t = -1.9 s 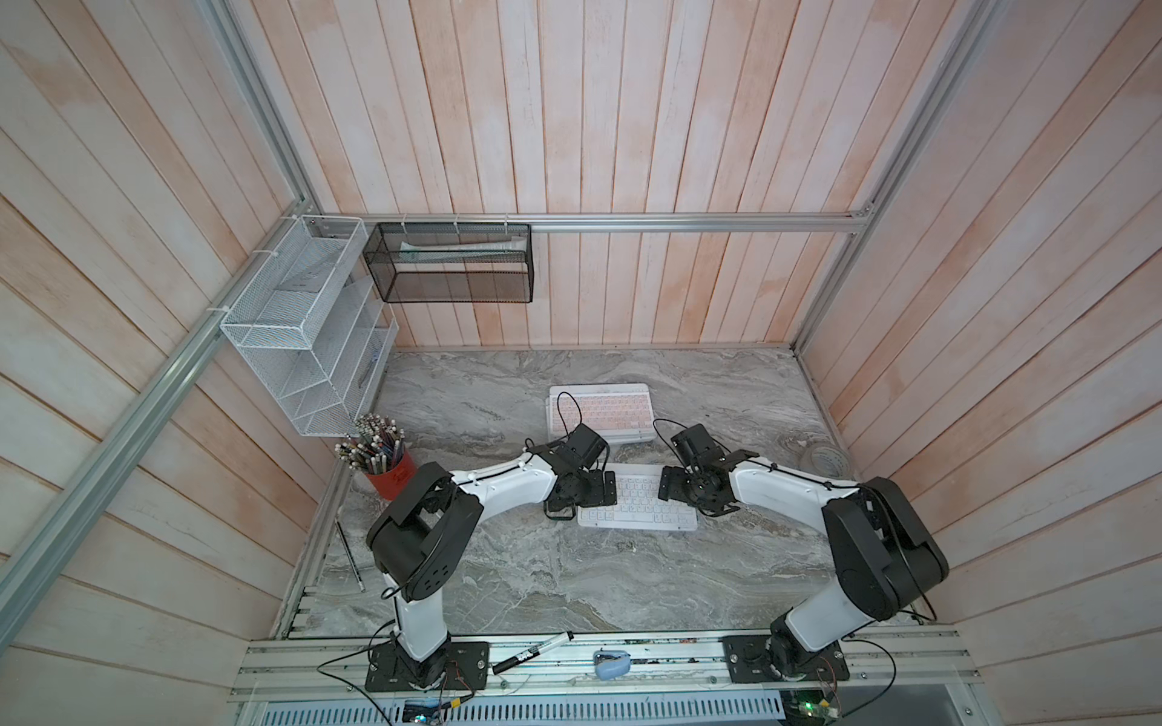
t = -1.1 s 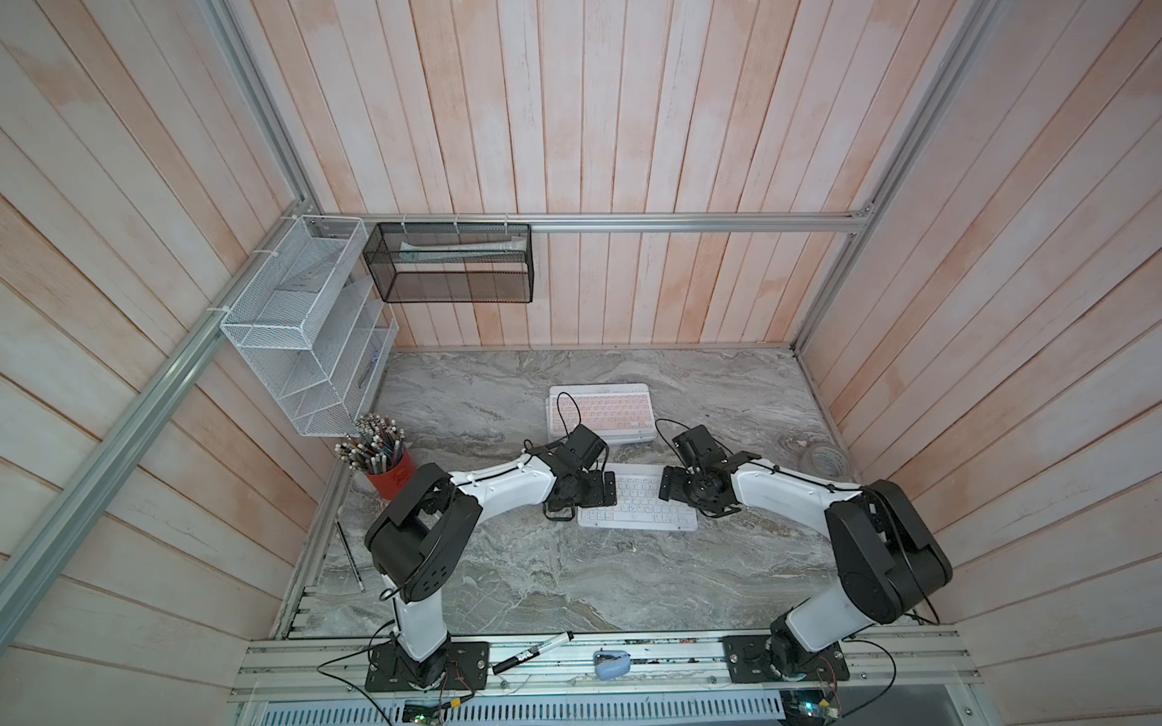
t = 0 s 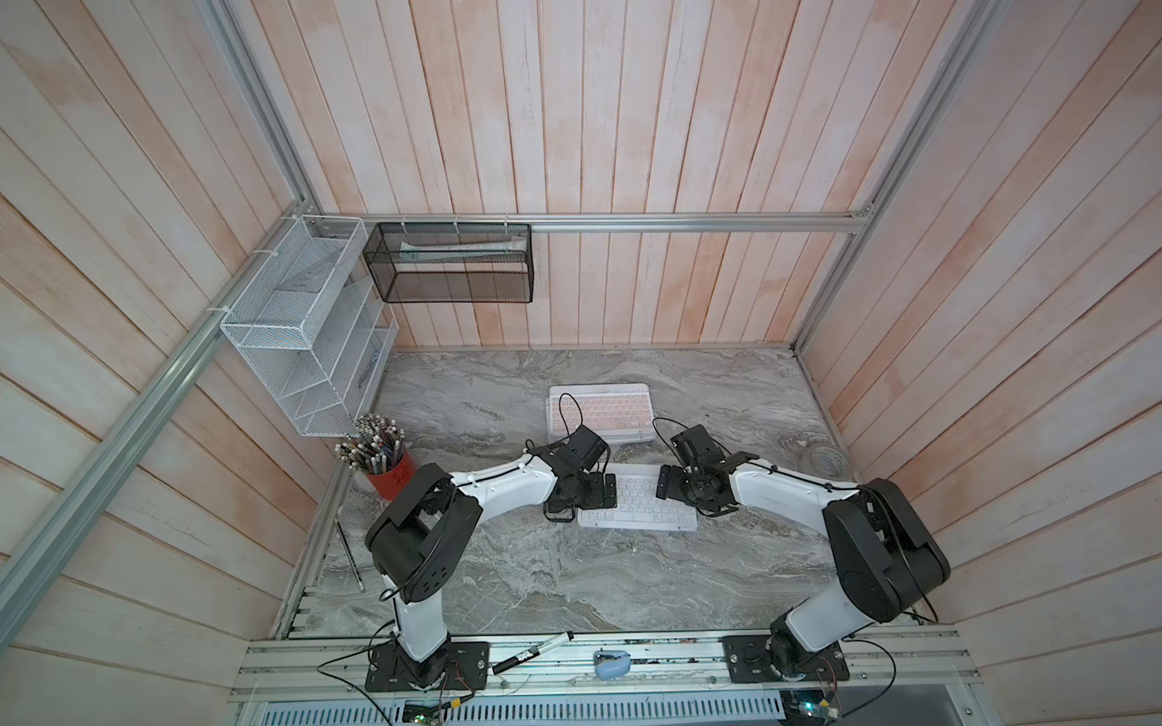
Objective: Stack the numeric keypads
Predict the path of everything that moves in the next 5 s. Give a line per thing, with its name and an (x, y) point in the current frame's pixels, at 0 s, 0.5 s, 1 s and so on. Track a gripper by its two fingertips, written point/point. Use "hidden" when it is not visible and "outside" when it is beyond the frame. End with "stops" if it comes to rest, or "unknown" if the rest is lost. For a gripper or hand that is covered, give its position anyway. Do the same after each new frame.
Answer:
white keypad: (637, 495) (635, 495) (632, 495) (627, 495) (629, 487) (631, 482) (635, 473) (633, 455) (621, 438) (607, 419) (606, 402)
robot's left gripper: (571, 502)/(613, 499) (575, 501)/(617, 498) (576, 501)/(618, 497) (573, 501)/(614, 496) (575, 499)/(616, 493) (574, 502)/(613, 496) (556, 480)/(594, 470) (551, 472)/(581, 459) (556, 465)/(585, 452) (560, 432)/(589, 417) (550, 403)/(575, 383)
robot's right gripper: (660, 488)/(696, 497) (654, 484)/(689, 493) (651, 482)/(683, 492) (661, 479)/(681, 494) (657, 469)/(668, 483) (662, 477)/(665, 480) (666, 477)/(667, 477) (670, 454)/(670, 455) (657, 439)/(657, 440) (645, 417)/(645, 418) (643, 403)/(644, 404)

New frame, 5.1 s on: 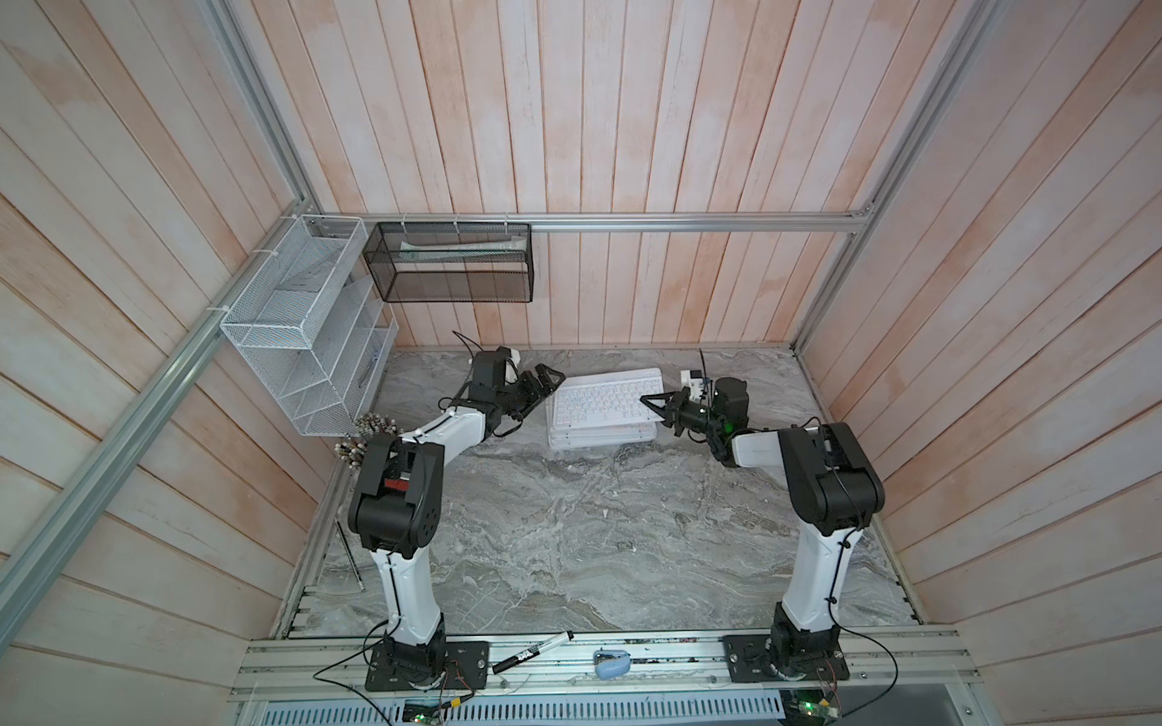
robot's left gripper: (541, 398)/(564, 377) (540, 391)/(564, 371) (548, 404)/(575, 386) (546, 406)/(573, 389) (544, 413)/(572, 395) (551, 417)/(580, 400) (550, 427)/(580, 410) (552, 431)/(583, 415) (532, 430)/(564, 414) (505, 428)/(539, 411) (512, 431)/(546, 415)
robot's right gripper: (641, 399)/(641, 400) (634, 393)/(634, 394) (633, 399)/(634, 399) (629, 398)/(634, 408) (640, 402)/(652, 412) (645, 394)/(659, 403) (642, 400)/(656, 408) (633, 395)/(647, 402) (648, 405)/(663, 412) (666, 406)/(683, 413) (655, 402)/(674, 407)

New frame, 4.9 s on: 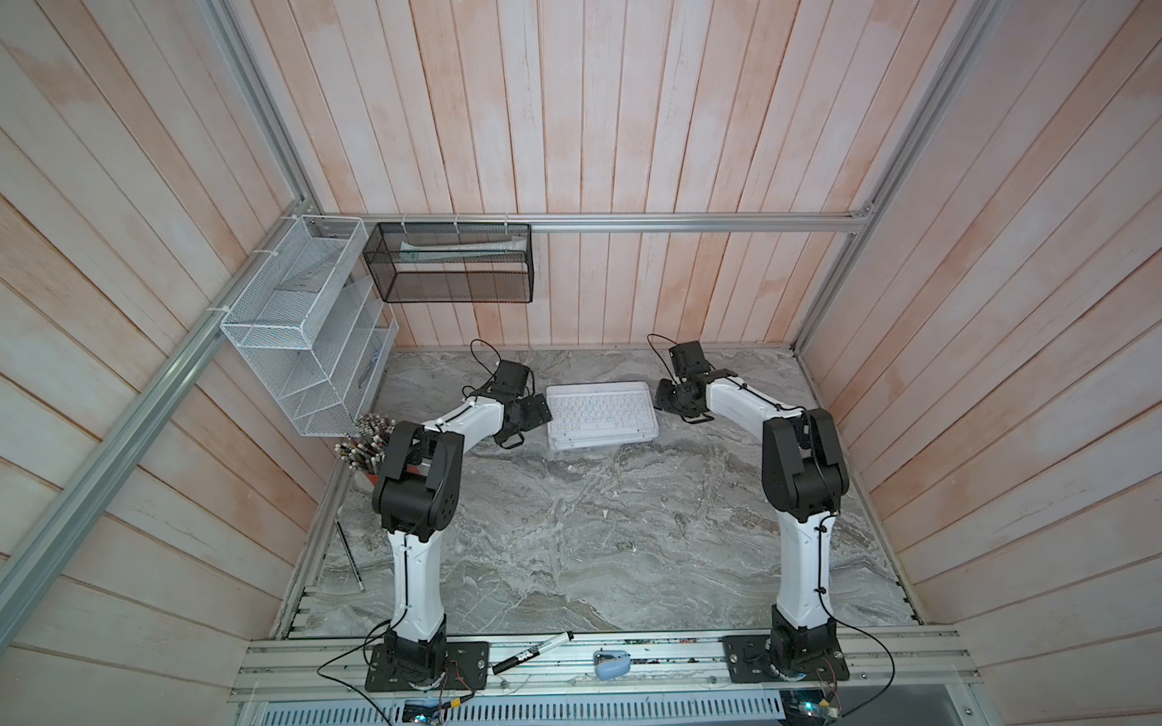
robot's left gripper: (511, 430)/(545, 415) (512, 432)/(546, 417) (508, 433)/(543, 417) (508, 433)/(543, 418) (497, 442)/(533, 426) (492, 440)/(533, 433) (401, 450)/(445, 427) (396, 442)/(440, 426) (413, 433)/(458, 425) stops
robot's right gripper: (657, 401)/(676, 405) (655, 407)/(673, 412) (656, 418)/(675, 423) (652, 420)/(671, 424) (662, 415)/(681, 419) (623, 428)/(665, 421) (658, 444)/(702, 437) (673, 434)/(718, 432) (744, 430)/(791, 444) (753, 448)/(798, 460) (752, 437)/(797, 448)

